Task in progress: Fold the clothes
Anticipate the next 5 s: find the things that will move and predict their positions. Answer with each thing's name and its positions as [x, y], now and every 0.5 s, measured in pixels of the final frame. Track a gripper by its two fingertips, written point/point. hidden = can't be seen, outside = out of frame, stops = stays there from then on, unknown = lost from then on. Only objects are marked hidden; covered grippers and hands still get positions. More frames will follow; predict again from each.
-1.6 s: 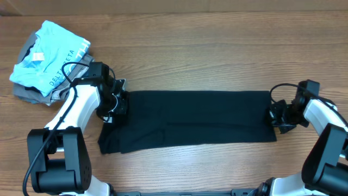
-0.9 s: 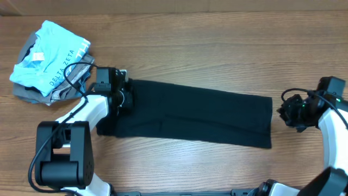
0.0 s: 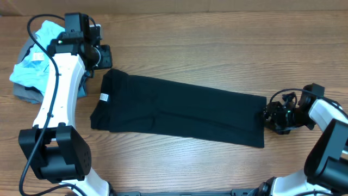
black shirt: [174, 109] [181, 110] [189, 111] [185, 110] [181, 110] stops
robot's left gripper: [100, 62]/[109, 60] [99, 62]/[109, 61] [100, 64]/[109, 63] [100, 66]/[109, 65] [101, 67]/[109, 65] [101, 67]/[110, 66] [102, 67]/[110, 66] [101, 68]/[110, 66] [102, 68]/[110, 67] [102, 70]/[111, 68] [110, 81]/[120, 79]
robot's right gripper: [256, 116]/[264, 125] [252, 121]/[253, 122] [273, 122]/[273, 123] [253, 116]/[253, 116] [236, 111]/[236, 112] [232, 113]/[233, 113] [221, 110]/[230, 116] [241, 110]/[243, 111] [217, 126]/[220, 127] [220, 109]/[224, 109] [220, 132]/[223, 133]

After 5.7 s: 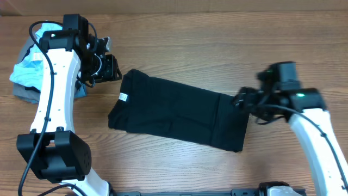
black shirt: [177, 111] [180, 111] [182, 110] [187, 110] [204, 108] [203, 108] [197, 108] [190, 108] [189, 109] stops
robot's left gripper: [110, 79]/[121, 77] [110, 78]/[121, 76] [110, 76]/[121, 74] [110, 77]/[121, 75] [110, 77]/[121, 75] [110, 77]/[121, 75] [110, 77]/[121, 75] [110, 77]/[121, 75] [110, 77]/[121, 75] [110, 78]/[121, 76] [113, 78]/[128, 76]
robot's right gripper: [234, 102]/[250, 110] [243, 116]/[255, 127] [234, 123]/[239, 129] [256, 118]/[256, 118] [264, 107]/[265, 107] [238, 106]/[239, 107] [213, 111]/[220, 112] [218, 107]/[223, 107] [208, 129]/[211, 129] [212, 104]/[213, 104] [205, 100]/[205, 100]

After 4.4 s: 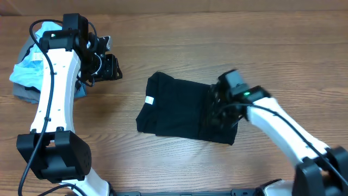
black shirt: [188, 109] [188, 110] [188, 110] [188, 110] [188, 110] [188, 110] [189, 111] [168, 102] [148, 93] [152, 97] [154, 101]
robot's left gripper: [110, 78]/[121, 76] [111, 78]/[124, 76] [123, 90]/[140, 88] [134, 102]/[149, 99] [144, 102]/[156, 99] [156, 103]/[164, 102] [166, 105]/[166, 105] [132, 90]/[132, 90] [138, 76]/[139, 76] [154, 91]/[158, 92] [154, 104]/[161, 105]
robot's right gripper: [206, 116]/[207, 116] [211, 98]/[212, 98] [207, 106]/[208, 107] [220, 117]/[222, 118] [222, 122]/[223, 122] [222, 122]/[222, 122] [222, 123]/[223, 123] [227, 124]/[227, 124] [233, 114]/[233, 114] stops

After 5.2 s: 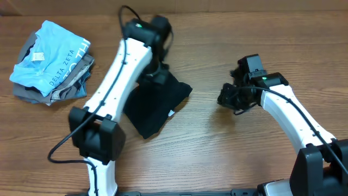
black shirt: [156, 103] [154, 103] [154, 103] [154, 103] [154, 103] [158, 105] [171, 111] [172, 112] [172, 112] [172, 112] [175, 115]
robot's left gripper: [146, 84]/[156, 86] [141, 105]/[144, 105] [123, 114]/[125, 113] [118, 94]/[125, 93] [108, 93]/[125, 91] [109, 90]/[128, 88] [145, 121]/[147, 121] [136, 109]/[149, 108] [140, 103]/[156, 104] [152, 109]/[163, 105] [165, 110]/[166, 110]
robot's right gripper: [218, 102]/[220, 103] [182, 88]/[182, 88] [197, 108]/[197, 108] [173, 101]/[173, 101] [154, 133]/[154, 133] [185, 123]/[186, 123] [192, 115]/[193, 115] [201, 110]/[201, 110] [187, 116]/[187, 116] [187, 120]/[187, 120] [188, 124]/[188, 124]

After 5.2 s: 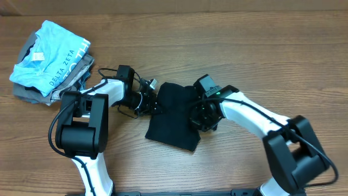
black shirt: [176, 116] [130, 46] [61, 35] [60, 45] [52, 55] stops
robot's left gripper: [164, 111]/[165, 110] [119, 43]/[120, 43] [51, 33]/[52, 33] [47, 47]/[48, 46] [26, 76]/[35, 65] outside [41, 51]/[45, 49] [31, 51]/[45, 44] [33, 41]/[66, 43] [47, 94]/[88, 96] [45, 92]/[86, 92]
robot's right gripper: [193, 127]/[193, 127] [212, 101]/[212, 101] [214, 105]/[214, 105] [214, 105]/[214, 105] [215, 108]/[215, 108] [216, 108]/[216, 108] [219, 113]/[219, 113] [219, 114]/[219, 114] [223, 92]/[225, 92] [228, 84]/[258, 82] [223, 84]/[252, 83]

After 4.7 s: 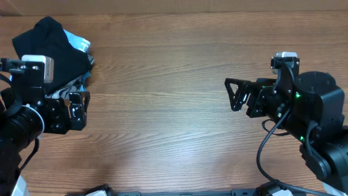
robot's left gripper: [45, 94]/[86, 94] [46, 92]/[86, 91] [46, 91]/[86, 91] [46, 91]/[86, 91] [46, 91]/[86, 91] [46, 91]/[86, 91] [45, 78]/[88, 82] [83, 85]/[121, 97] [100, 118]/[131, 127] [110, 118]/[138, 126] [111, 117]/[138, 126]
robot's right gripper: [227, 83]/[257, 82] [221, 85]/[249, 83] [258, 89]/[298, 76] [244, 128]/[274, 119] [236, 125]/[262, 119] stops

